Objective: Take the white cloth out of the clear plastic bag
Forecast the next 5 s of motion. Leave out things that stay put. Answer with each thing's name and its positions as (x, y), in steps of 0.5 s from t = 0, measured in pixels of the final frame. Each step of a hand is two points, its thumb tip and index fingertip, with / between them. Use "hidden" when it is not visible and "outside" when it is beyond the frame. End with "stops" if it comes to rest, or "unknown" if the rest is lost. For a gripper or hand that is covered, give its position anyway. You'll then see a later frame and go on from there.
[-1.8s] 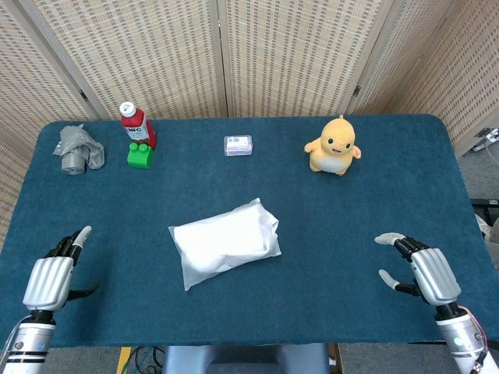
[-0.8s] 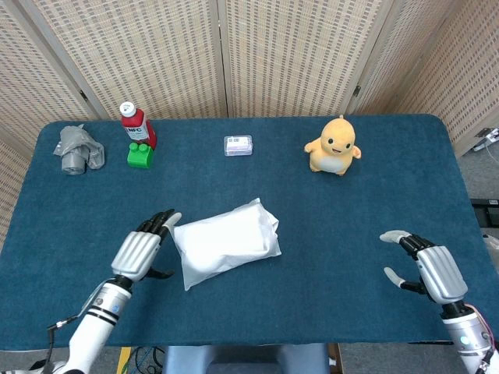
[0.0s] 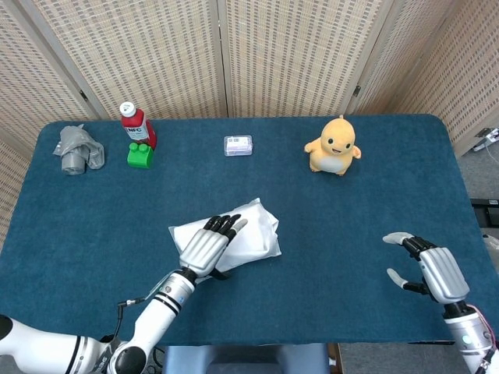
white cloth: (228, 240) (228, 240) (227, 238) (227, 238) (227, 238) (227, 238) (228, 236) (230, 234) (230, 234) (234, 235) (239, 236)
left hand: (228, 277)/(246, 221) (225, 270)/(240, 220) (203, 261)/(215, 210) (203, 263)/(215, 211) (206, 261)/(219, 213) (208, 257)/(221, 219) (212, 253)/(224, 220) (213, 251)/(224, 218) (212, 252)/(223, 219) (214, 253)/(226, 219) (218, 256)/(230, 221)
right hand: (389, 270)/(384, 239) (388, 270)/(383, 239) (385, 271)/(380, 240) (382, 270)/(376, 240) (383, 271)/(377, 240) (381, 271)/(375, 240) (378, 271)/(372, 240) (376, 266)/(370, 235) (359, 256)/(354, 222) (327, 247)/(320, 212) (303, 241)/(294, 206)

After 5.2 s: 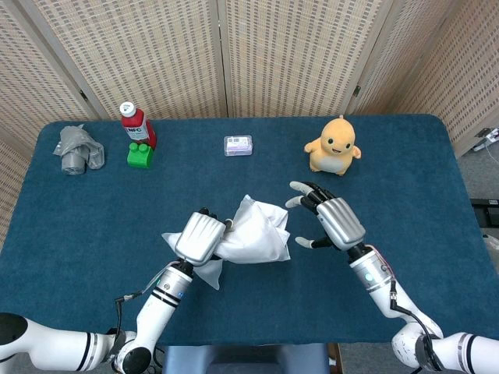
clear plastic bag: (232, 238) (232, 238) (232, 239) (232, 240) (232, 241) (233, 242) (230, 243) (230, 242) (239, 236) (253, 228) (266, 224)
white cloth: (240, 237) (239, 236) (239, 237) (240, 239) (240, 240) (240, 241) (237, 241) (238, 239) (244, 233) (259, 224) (274, 222)
left hand: (219, 257)/(231, 223) (218, 256)/(231, 221) (219, 258)/(231, 223) (218, 259)/(231, 224) (218, 260)/(231, 224) (219, 261)/(231, 225) (215, 262)/(227, 226) (211, 263)/(223, 224) (208, 263)/(225, 216) (210, 270)/(223, 238) (218, 280)/(230, 252)
right hand: (297, 239)/(287, 205) (286, 241)/(274, 207) (284, 244)/(267, 209) (283, 245)/(267, 210) (279, 249)/(264, 210) (278, 247)/(259, 216) (274, 245)/(257, 217) (271, 239)/(259, 213) (274, 232)/(264, 205) (287, 223)/(280, 199) (306, 223)/(302, 199)

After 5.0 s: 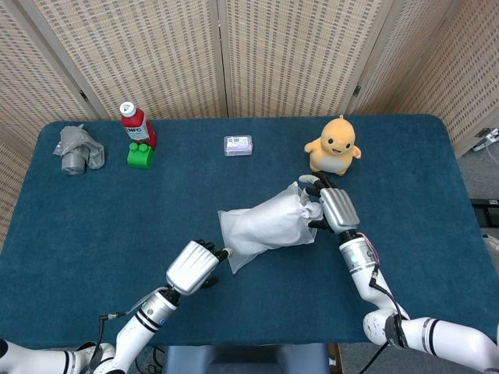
left hand: (218, 280)/(230, 252) (232, 280)/(248, 255) (236, 276)/(251, 254) (240, 270)/(253, 254) (239, 265)/(250, 252) (237, 263)/(247, 250) (239, 263)/(249, 250) (239, 263)/(249, 250) (240, 261)/(250, 248) (238, 260)/(248, 247) (237, 259)/(246, 245)
right hand: (306, 223)/(302, 199) (308, 225)/(304, 201) (309, 226)/(305, 202) (313, 225)/(309, 202) (316, 226)/(313, 204) (317, 226)/(315, 205) stops

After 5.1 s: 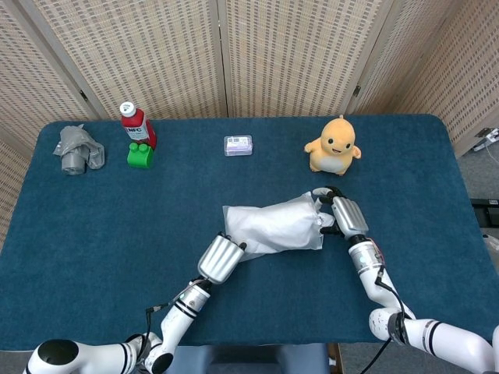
clear plastic bag: (272, 228) (272, 228) (271, 228) (271, 228) (258, 223) (229, 217) (207, 216) stops
white cloth: (281, 226) (280, 226) (278, 227) (281, 226) (285, 218) (304, 206) (325, 205) (324, 208) (324, 213) stops
left hand: (236, 259)/(246, 245) (238, 260)/(247, 247) (237, 260)/(246, 248) (234, 258)/(243, 246) (215, 245)/(223, 234) (182, 235)/(187, 221) (160, 234)/(165, 213) (155, 237)/(164, 201) (145, 238)/(151, 192) (114, 241)/(113, 201) (76, 269)/(74, 228)
right hand: (319, 229)/(317, 208) (318, 230)/(316, 208) (317, 231)/(314, 209) (320, 228)/(317, 208) (329, 218)/(326, 196) (343, 204)/(341, 182) (348, 199)/(349, 176) (341, 205)/(342, 169) (344, 219)/(351, 162) (361, 246)/(358, 194) (376, 261)/(374, 209)

